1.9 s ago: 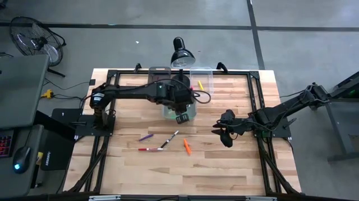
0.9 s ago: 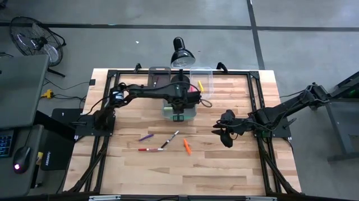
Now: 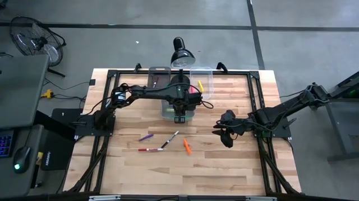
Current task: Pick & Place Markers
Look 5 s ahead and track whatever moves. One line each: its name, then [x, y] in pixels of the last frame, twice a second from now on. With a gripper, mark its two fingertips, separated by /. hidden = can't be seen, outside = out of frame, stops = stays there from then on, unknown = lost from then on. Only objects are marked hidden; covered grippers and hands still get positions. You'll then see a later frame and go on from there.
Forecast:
robot's left gripper: [180, 109]/[180, 112] [178, 108]/[178, 113] [177, 104]/[177, 109] [161, 114]/[163, 119] [149, 124]/[151, 128] [143, 133]/[145, 137] [142, 137]/[143, 141] [141, 136]/[143, 141] [141, 135]/[142, 139] [142, 137]/[142, 138] [149, 134]/[149, 135]

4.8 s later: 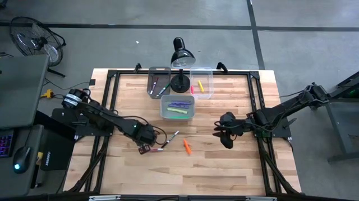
purple marker: hidden hidden hidden [195, 107] [197, 108] [199, 108] [199, 108] [203, 106] [206, 104] [208, 99] [208, 92]
robot's left gripper: [143, 136]/[144, 137] [153, 134]/[154, 135] [180, 118]/[181, 120] [192, 109]/[193, 111] [195, 110]/[196, 111] [196, 111]/[196, 112] [196, 111]/[196, 112] [196, 111]/[196, 113] [188, 106]/[190, 114] [168, 102]/[171, 109] [155, 98]/[158, 104]
robot's right gripper: [213, 135]/[214, 131] [213, 135]/[214, 131] [206, 130]/[207, 126] [201, 116]/[202, 111] [201, 110]/[201, 106] [196, 113]/[195, 108] [195, 112]/[195, 110] [195, 112]/[195, 110] [197, 109]/[197, 108] [206, 101]/[206, 100] [204, 88]/[204, 88]

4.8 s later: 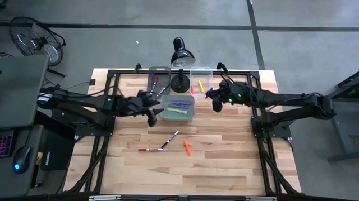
purple marker: [209, 93] [208, 90] [208, 87] [207, 83] [201, 85] [196, 88] stops
robot's left gripper: [161, 102]/[164, 108] [151, 90]/[154, 96] [151, 89]/[152, 95] [151, 91]/[151, 97] [151, 92]/[151, 98] [151, 93]/[151, 99] [151, 93]/[151, 99] [151, 92]/[151, 97] [150, 95]/[150, 100] [146, 99]/[144, 104] [141, 105]/[139, 111]
robot's right gripper: [205, 95]/[206, 94] [201, 81]/[202, 80] [202, 76]/[204, 76] [205, 82]/[207, 82] [203, 83]/[206, 83] [204, 81]/[207, 80] [207, 88]/[211, 87] [204, 109]/[207, 107] [194, 132]/[197, 129] [188, 146]/[191, 144] [184, 147]/[188, 144]

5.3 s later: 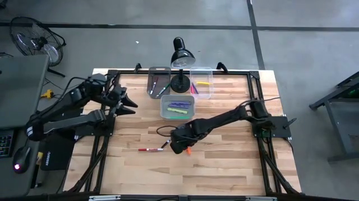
orange highlighter: [187, 146] [187, 146] [187, 146] [189, 146] [191, 145] [192, 148] [199, 144] [205, 134] [209, 123] [206, 102] [209, 85]
robot's left gripper: [138, 107]/[135, 112] [133, 110]/[130, 116] [132, 110]/[130, 116] [133, 109]/[130, 115] [133, 109]/[130, 115] [133, 109]/[131, 115] [133, 109]/[131, 115] [133, 109]/[131, 114] [134, 105]/[133, 111] [139, 95]/[139, 100] [138, 87]/[139, 92]
robot's right gripper: [183, 146]/[186, 145] [183, 146]/[188, 143] [184, 147]/[190, 144] [189, 149]/[192, 147] [190, 150]/[191, 149] [190, 150]/[191, 149] [197, 145]/[198, 145] [206, 133]/[207, 133] [208, 122]/[209, 122] [205, 103]/[206, 103] [207, 86]/[208, 85]

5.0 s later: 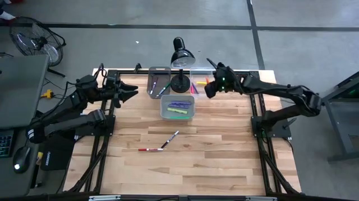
orange highlighter: [209, 85] hidden hidden hidden hidden [197, 89] stops
robot's left gripper: [138, 87]/[139, 92] [138, 87]/[139, 91] [138, 87]/[139, 91] [138, 87]/[139, 91] [138, 88]/[139, 91] [138, 89]/[139, 93] [138, 95]/[138, 99] [133, 107]/[132, 111] [130, 116]/[128, 120] [140, 119]/[139, 124] [145, 135]/[146, 141]
robot's right gripper: [207, 86]/[208, 85] [203, 82]/[204, 82] [202, 83]/[203, 83] [201, 84]/[203, 83] [201, 81]/[203, 80] [205, 86]/[207, 84] [202, 97]/[203, 95] [202, 112]/[203, 109] [204, 123]/[205, 120] [206, 131]/[207, 128] [205, 130]/[206, 127]

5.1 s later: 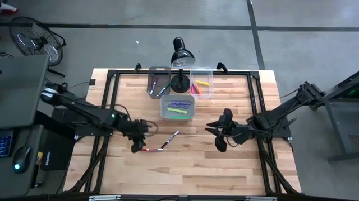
red and white marker: [151, 149] hidden hidden hidden hidden hidden hidden [174, 131] [195, 117] [199, 116] [200, 116]
robot's left gripper: [145, 138]/[146, 144] [151, 148]/[151, 155] [151, 148]/[152, 155] [151, 150]/[151, 155] [151, 152]/[151, 154] [151, 153]/[152, 154] [156, 149]/[156, 150] [176, 134]/[176, 135] [196, 117]/[196, 118] [200, 115]/[201, 117] [203, 115]/[203, 117]
robot's right gripper: [205, 129]/[206, 126] [212, 123]/[213, 120] [213, 131]/[213, 127] [214, 132]/[214, 129] [214, 133]/[214, 129] [214, 133]/[214, 129] [218, 129]/[219, 126] [218, 130]/[219, 126] [212, 125]/[212, 119] [204, 121]/[204, 114] [204, 119]/[203, 112]

